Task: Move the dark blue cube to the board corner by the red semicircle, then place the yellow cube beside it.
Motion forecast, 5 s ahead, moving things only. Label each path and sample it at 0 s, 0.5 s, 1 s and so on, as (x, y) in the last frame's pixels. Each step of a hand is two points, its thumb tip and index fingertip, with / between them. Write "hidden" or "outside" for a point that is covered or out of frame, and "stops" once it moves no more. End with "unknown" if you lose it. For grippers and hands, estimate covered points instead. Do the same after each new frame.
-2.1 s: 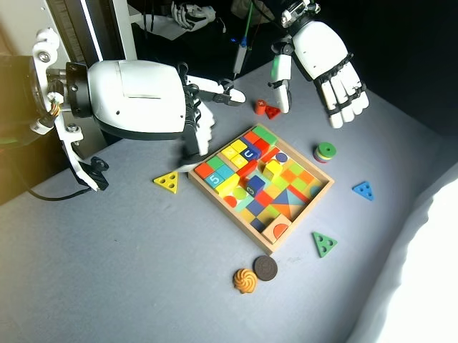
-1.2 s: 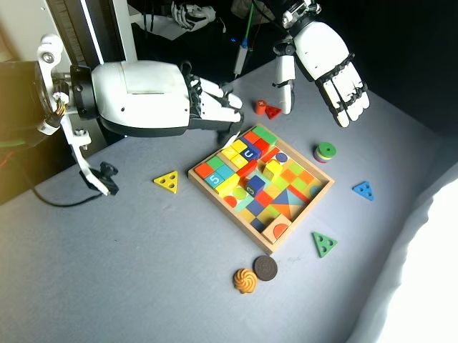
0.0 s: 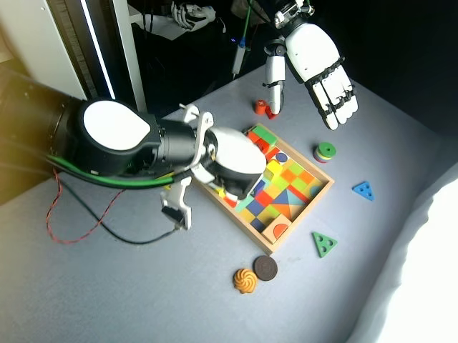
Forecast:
dark blue cube: (255, 186) hidden hidden hidden (256, 208) (260, 220) (260, 223) hidden (260, 223) stops
left robot hand: (241, 178)/(258, 175) (246, 188)/(263, 181) (245, 187)/(261, 181) (245, 195)/(260, 189) (245, 210)/(261, 203) (248, 221)/(264, 215) (254, 221)/(273, 213) (264, 204)/(285, 193) (267, 174)/(284, 164) (265, 171)/(282, 163) (264, 171)/(280, 165)

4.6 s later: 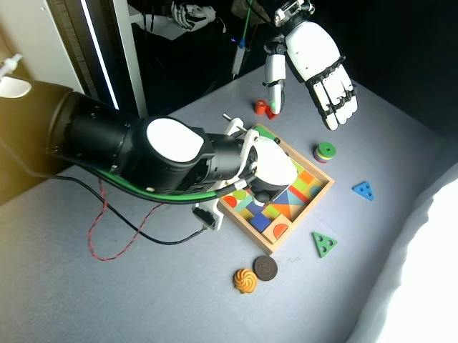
left robot hand: (265, 171)/(282, 164) (264, 171)/(280, 165) (266, 171)/(282, 164) (268, 171)/(285, 164) (266, 172)/(282, 165) (265, 172)/(281, 165) (261, 184)/(277, 177) (257, 196)/(274, 188) (259, 205)/(277, 197) (262, 215)/(279, 207) (261, 218)/(280, 209)

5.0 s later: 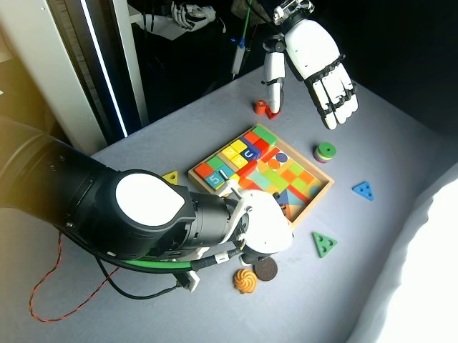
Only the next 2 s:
left robot hand: (261, 218)/(280, 209) (279, 231)/(298, 220) (254, 216)/(276, 207) (228, 201)/(253, 193) (203, 186)/(230, 180)

